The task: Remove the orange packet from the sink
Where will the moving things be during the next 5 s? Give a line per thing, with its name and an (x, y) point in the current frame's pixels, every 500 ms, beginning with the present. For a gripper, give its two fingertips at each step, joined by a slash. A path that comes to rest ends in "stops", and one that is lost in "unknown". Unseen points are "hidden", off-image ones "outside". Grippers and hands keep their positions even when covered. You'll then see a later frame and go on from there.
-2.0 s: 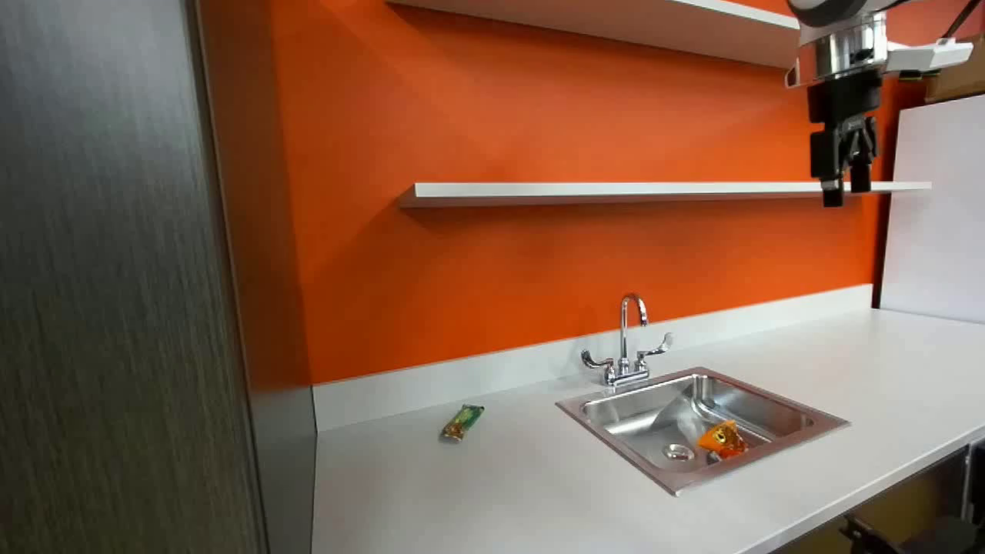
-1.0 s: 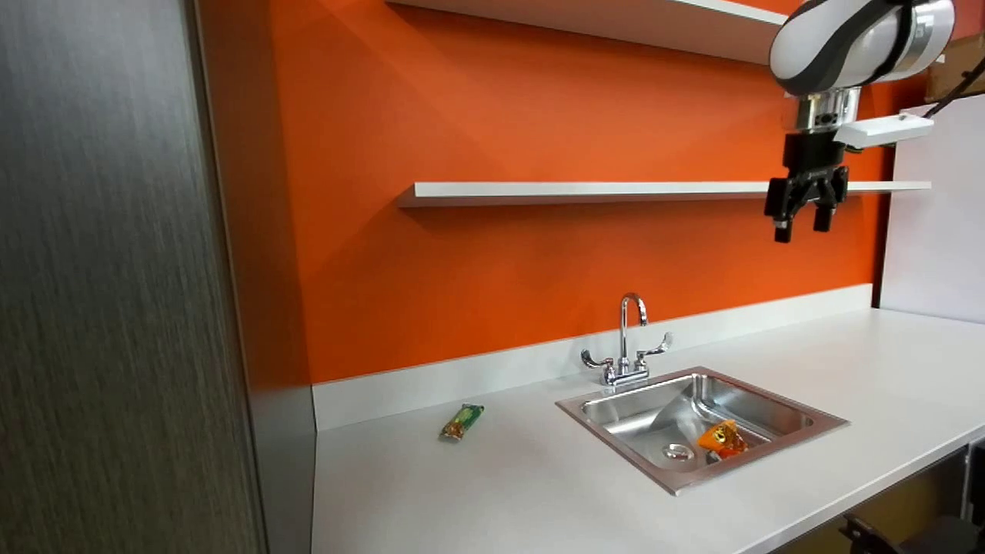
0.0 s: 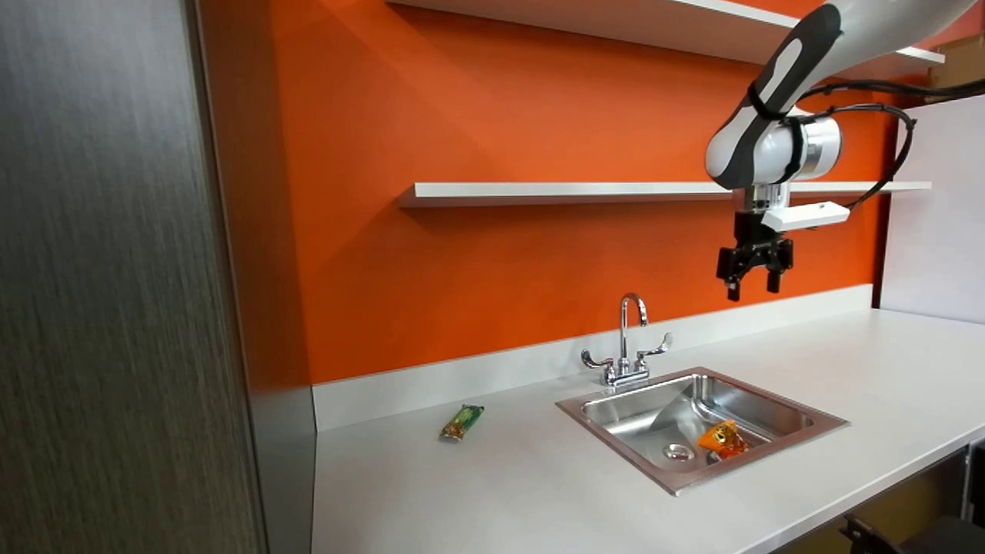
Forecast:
gripper: (771, 292)/(737, 301) (765, 312)/(733, 322) (753, 338)/(723, 349) (752, 358)/(722, 370) (761, 375)/(731, 387) (763, 388)/(734, 401) (761, 400)/(734, 414) (761, 412)/(735, 427) (761, 422)/(737, 439) stops

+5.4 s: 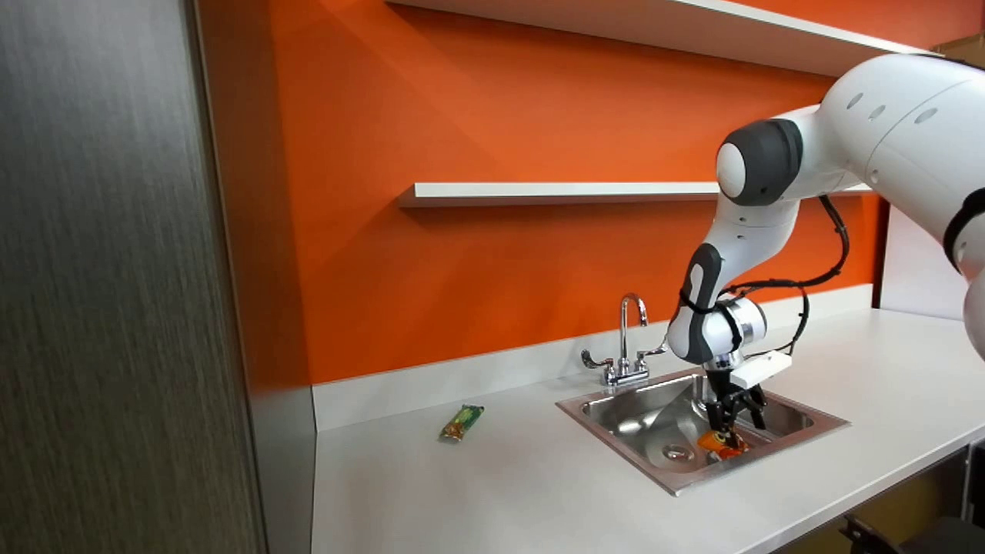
orange snack packet: (723, 442) (724, 443) (725, 444) (726, 445) (726, 443) (721, 429) (712, 416) (702, 408) (691, 405) (669, 404) (631, 411)
gripper: (759, 429)/(736, 446) (759, 430)/(735, 448) (754, 439)/(736, 453) (749, 452)/(744, 455) (745, 452)/(745, 452) (735, 431)/(735, 432) (727, 416)/(727, 416) (714, 410)/(714, 410) (708, 407)/(708, 408) (683, 404)/(683, 404) (642, 411)/(642, 411)

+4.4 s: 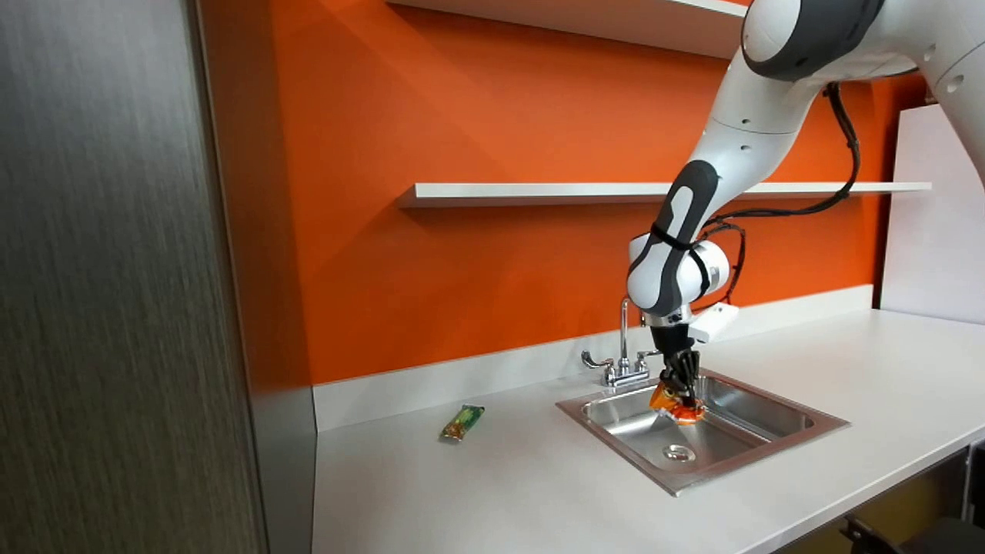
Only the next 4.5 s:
orange snack packet: (677, 403) (638, 409) (602, 422) (590, 435) stops
gripper: (690, 404)/(690, 404) (650, 409)/(650, 409) (617, 420)/(617, 420) (601, 435)/(601, 435) (598, 435)/(600, 444) (600, 419)/(605, 442) (607, 409)/(612, 435) (629, 397)/(630, 423) (674, 393)/(660, 413) (704, 397)/(677, 412)

